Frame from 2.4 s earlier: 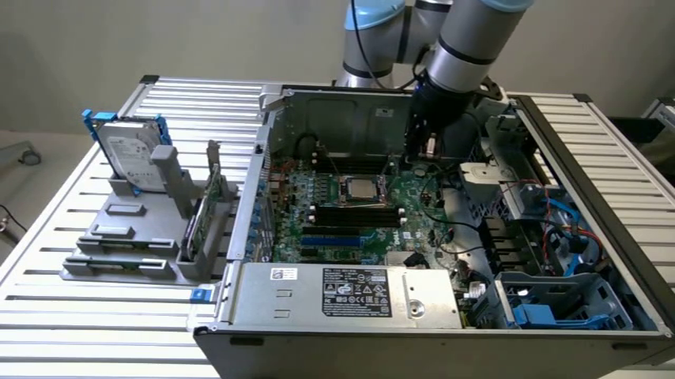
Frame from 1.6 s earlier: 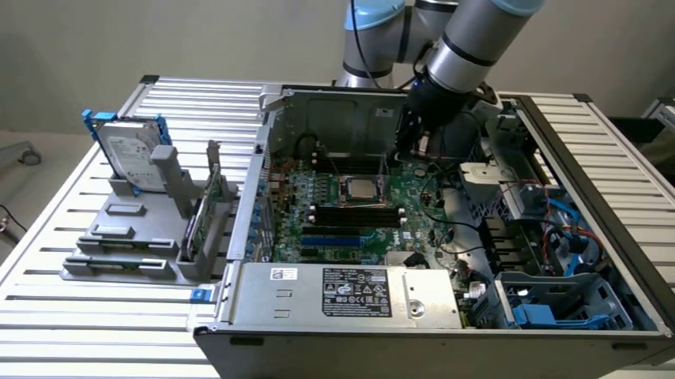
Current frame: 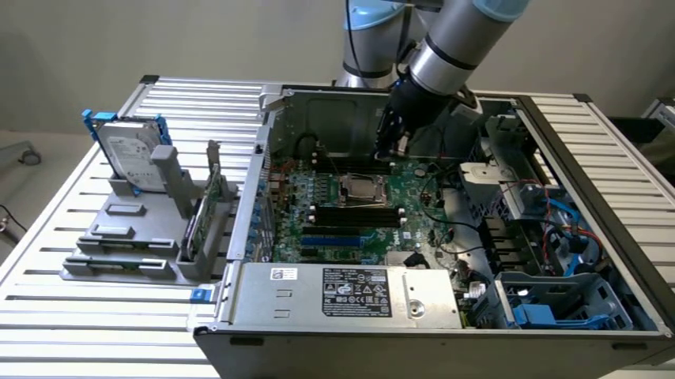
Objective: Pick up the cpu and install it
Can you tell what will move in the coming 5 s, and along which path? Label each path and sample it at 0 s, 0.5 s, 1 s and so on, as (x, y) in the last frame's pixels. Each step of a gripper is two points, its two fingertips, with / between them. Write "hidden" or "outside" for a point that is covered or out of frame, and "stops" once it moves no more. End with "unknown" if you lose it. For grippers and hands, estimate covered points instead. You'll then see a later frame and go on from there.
gripper: (374, 165)/(374, 164) (364, 166)/(364, 166) (356, 167)/(356, 166) (351, 169)/(351, 168) (349, 170)/(349, 170) (346, 173)/(346, 173) (344, 177)/(344, 176) (344, 179)/(344, 179) stops

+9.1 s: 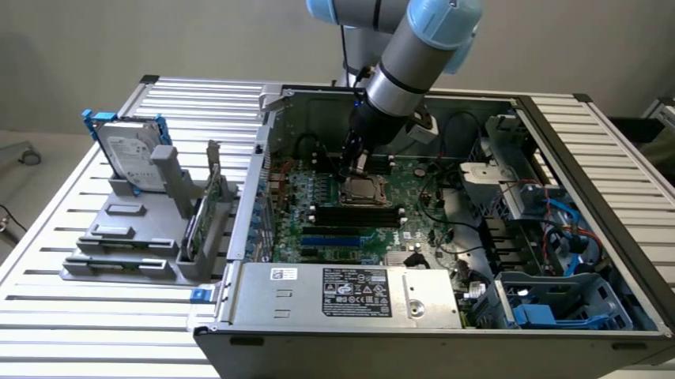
gripper: (340, 180)/(340, 180) (340, 180)/(340, 180) (340, 180)/(340, 180) (338, 180)/(338, 179) (337, 181)/(337, 180) (336, 179)/(336, 179) (333, 178)/(333, 178) (324, 177)/(324, 177) (322, 174)/(322, 174) stops

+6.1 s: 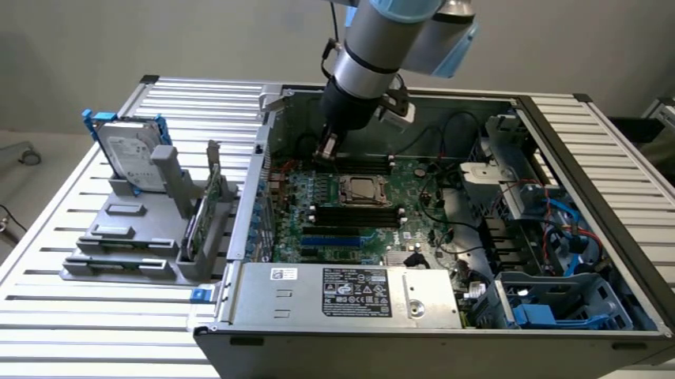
gripper: (319, 167)/(319, 167) (317, 166)/(317, 166) (314, 164)/(314, 164) (312, 163)/(312, 163) (311, 162)/(311, 162) (310, 161)/(310, 161) (309, 160)/(309, 160) (308, 159)/(309, 158) (310, 158)/(310, 157) stops

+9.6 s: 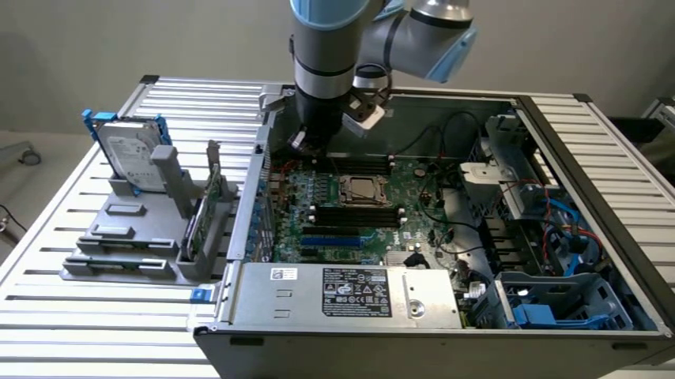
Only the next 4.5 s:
thin metal socket lever: (334, 164) (335, 164) (335, 164) (336, 164) (338, 163) (340, 163) (343, 163) (347, 164) (351, 164) (354, 164)
gripper: (320, 154)/(320, 154) (320, 154)/(321, 154) (322, 154)/(323, 153) (325, 153)/(325, 153) (329, 153)/(329, 153) (332, 153)/(332, 153) (336, 153)/(336, 153) (341, 153)/(341, 153) stops

